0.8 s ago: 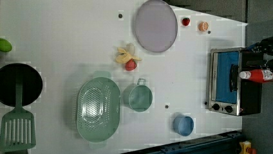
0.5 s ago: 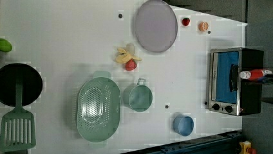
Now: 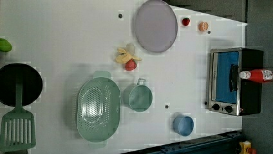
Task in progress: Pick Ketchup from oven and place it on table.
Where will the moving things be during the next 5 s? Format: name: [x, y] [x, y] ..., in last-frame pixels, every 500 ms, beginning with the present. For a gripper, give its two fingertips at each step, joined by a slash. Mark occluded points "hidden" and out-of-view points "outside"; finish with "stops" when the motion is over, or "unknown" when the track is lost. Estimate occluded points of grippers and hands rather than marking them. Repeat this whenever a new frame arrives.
red ketchup bottle: [259, 76] [259, 76] [259, 76] [259, 76] [259, 76] [259, 77] [260, 77] [265, 69] [266, 56] [244, 55] [217, 64]
black robot gripper: outside outside outside outside [262, 68]/[262, 86] [262, 70]/[261, 86] [263, 71]/[262, 85] outside outside [247, 41]/[254, 58] [219, 51]/[228, 68]

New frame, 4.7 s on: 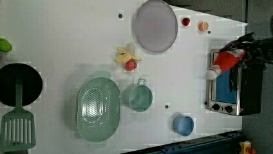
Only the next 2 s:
red ketchup bottle: [228, 59] [209, 67] [190, 75] [179, 82] [178, 84]
black robot gripper: [230, 45]/[239, 63] [211, 55]/[219, 72] [191, 65]/[199, 80] [181, 70]/[188, 85] [209, 59]/[215, 77]

